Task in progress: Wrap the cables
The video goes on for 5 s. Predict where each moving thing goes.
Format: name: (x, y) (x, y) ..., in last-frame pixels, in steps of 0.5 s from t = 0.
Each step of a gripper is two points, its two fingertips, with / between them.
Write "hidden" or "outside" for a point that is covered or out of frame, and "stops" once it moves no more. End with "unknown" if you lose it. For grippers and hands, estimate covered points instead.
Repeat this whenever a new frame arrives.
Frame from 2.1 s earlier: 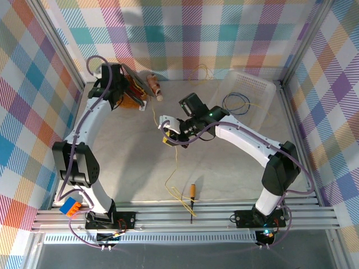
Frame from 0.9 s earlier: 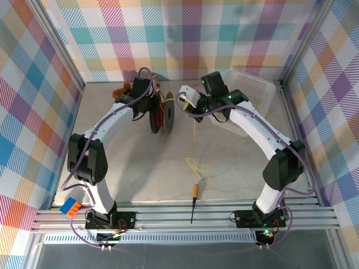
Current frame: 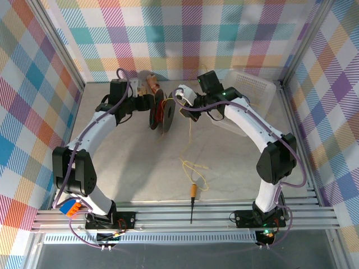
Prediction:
dark grey cable spool: (162, 111) (164, 109) (163, 110) (162, 113) (160, 116) stops
yellow cable: (187, 146) (184, 145) (182, 135) (188, 135) (193, 135) (199, 135) (195, 133) (191, 132) (182, 132) (184, 134) (185, 136)
orange-handled screwdriver: (193, 200) (190, 200) (183, 200) (182, 200) stops
robot's left gripper: (144, 97)/(155, 98) (146, 97)/(157, 97) (143, 98)/(154, 98) (138, 94)/(153, 95) (136, 94)/(152, 95) (139, 98)/(152, 99) (144, 106)/(158, 109) (148, 111)/(159, 114) (148, 110)/(159, 113) stops
robot's right gripper: (180, 110)/(180, 110) (182, 106)/(182, 106) (184, 98)/(185, 97) (189, 92)/(189, 92) (192, 97)/(192, 97) (199, 97)/(199, 97) (197, 95)/(197, 94) (192, 94)/(192, 93) (182, 95)/(182, 94) (182, 101)/(182, 100) (189, 110)/(189, 109)

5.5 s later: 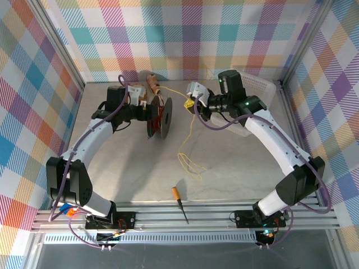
dark grey cable spool: (160, 117) (160, 116) (160, 116) (160, 116) (160, 118) (159, 119) (159, 118) (159, 118) (155, 115) (152, 112) (148, 97)
yellow cable: (187, 138) (193, 134) (198, 130) (197, 123) (196, 121) (193, 121) (192, 121) (193, 121) (198, 118) (203, 116) (205, 115)
robot's left gripper: (147, 106)/(159, 109) (144, 106)/(159, 109) (142, 102)/(157, 106) (144, 108)/(156, 111) (146, 110)/(156, 113) (148, 109)/(157, 111) (148, 109)/(158, 112) (150, 110)/(155, 111) (152, 110)/(152, 110) (142, 109)/(142, 109) (130, 96)/(130, 96)
robot's right gripper: (186, 104)/(186, 104) (190, 99)/(190, 99) (197, 101)/(197, 101) (196, 94)/(196, 93) (191, 88)/(191, 88) (190, 89)/(190, 88) (188, 90)/(188, 90) (188, 89)/(188, 88) (189, 88)/(189, 87) (199, 82)/(199, 82) (200, 89)/(200, 88)

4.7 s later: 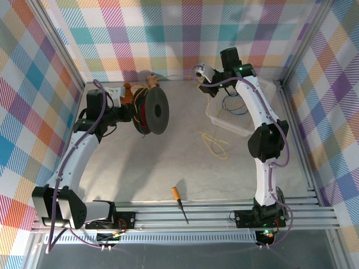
dark grey cable spool: (150, 110) (146, 87) (143, 81) (136, 81) (145, 92) (164, 109) (170, 114) (175, 119) (180, 117) (185, 113) (186, 112)
yellow cable: (205, 115) (204, 115) (201, 117) (190, 140) (187, 152) (191, 155) (202, 151) (213, 147) stops
robot's left gripper: (136, 105)/(136, 105) (125, 87)/(125, 87) (121, 82)/(121, 82) (114, 80)/(114, 80) (124, 87)/(124, 87) (157, 100)/(157, 100) (169, 104)/(170, 104) (170, 108)/(174, 111) (168, 109)/(179, 116) (160, 109)/(173, 115) (148, 111)/(162, 113)
robot's right gripper: (200, 86)/(200, 86) (199, 89)/(199, 89) (192, 95)/(192, 95) (175, 127)/(175, 127) (169, 131)/(169, 131) (175, 128)/(175, 128) (188, 114)/(188, 114) (194, 106)/(195, 106) (189, 104)/(190, 103) (193, 94)/(193, 93) (199, 95)/(199, 94)

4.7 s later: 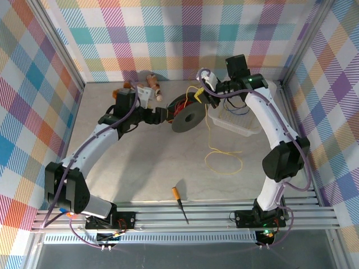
dark grey cable spool: (186, 112) (186, 112) (185, 113) (183, 113) (182, 113) (181, 114) (182, 114) (180, 115) (179, 115) stops
yellow cable: (210, 146) (213, 145) (217, 141) (223, 135) (230, 129) (231, 123) (228, 116) (225, 114) (225, 115) (226, 113) (228, 110)
robot's left gripper: (151, 104)/(167, 110) (150, 121)/(161, 120) (159, 116)/(159, 115) (144, 106)/(144, 105) (150, 103)/(150, 103) (152, 108)/(163, 104) (147, 90)/(164, 94) (159, 103)/(171, 112) (158, 103)/(170, 113) (151, 94)/(166, 104) (158, 82)/(171, 91)
robot's right gripper: (197, 96)/(197, 95) (199, 95)/(199, 94) (202, 95)/(202, 95) (219, 94)/(219, 93) (227, 91)/(228, 91) (235, 88)/(235, 88) (237, 74)/(237, 74) (231, 74)/(231, 74) (229, 76)/(229, 76) (230, 76)/(230, 76) (231, 70)/(231, 70)

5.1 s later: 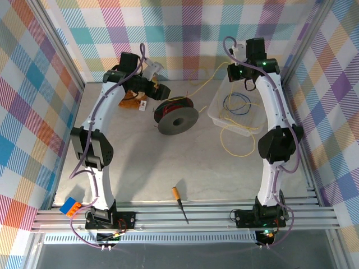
dark grey cable spool: (176, 115) (176, 115) (176, 116) (174, 116) (173, 117) (174, 117) (172, 115) (166, 101) (161, 91) (164, 98) (164, 105)
yellow cable: (228, 110) (228, 109) (229, 108) (228, 108) (227, 108) (227, 108) (227, 111) (223, 123) (216, 138) (209, 149) (203, 159)
robot's left gripper: (159, 83)/(172, 92) (165, 88)/(175, 97) (164, 95)/(173, 103) (167, 99)/(175, 107) (165, 102)/(171, 108) (167, 105)/(167, 105) (161, 109)/(161, 109) (148, 90)/(149, 90) (138, 91)/(139, 91) (148, 94)/(149, 94) (158, 94)/(159, 94)
robot's right gripper: (230, 71)/(231, 71) (232, 71)/(232, 70) (231, 68)/(231, 68) (229, 68)/(230, 68) (229, 71)/(229, 70) (228, 72)/(229, 71) (227, 73)/(228, 73) (220, 94)/(220, 94) (194, 114)/(194, 114) (173, 126)/(173, 126) (178, 116)/(179, 114)

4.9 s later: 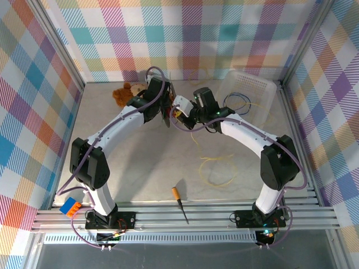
dark grey cable spool: (166, 103) (155, 110) (155, 110) (155, 110) (155, 110) (156, 112) (157, 115) (158, 111) (160, 107) (158, 110) (155, 115)
yellow cable: (204, 159) (201, 160) (199, 160) (196, 152) (193, 144) (189, 124) (187, 98) (187, 104) (188, 110) (182, 115) (174, 119)
robot's left gripper: (159, 94)/(159, 94) (149, 98)/(149, 98) (149, 98)/(149, 98) (148, 98)/(148, 98) (148, 98)/(148, 98) (148, 99)/(148, 99) (157, 106)/(158, 106) (166, 105)/(166, 105) (144, 95)/(144, 95) (131, 82)/(132, 82) (135, 85)/(135, 85)
robot's right gripper: (179, 114)/(179, 113) (181, 128)/(186, 119) (184, 144)/(189, 137) (186, 162)/(192, 158) (191, 162)/(191, 162) (193, 123)/(193, 122) (199, 79)/(199, 79) (205, 74)/(205, 74) (200, 94)/(200, 93) (190, 110)/(190, 110) (175, 125)/(176, 125)

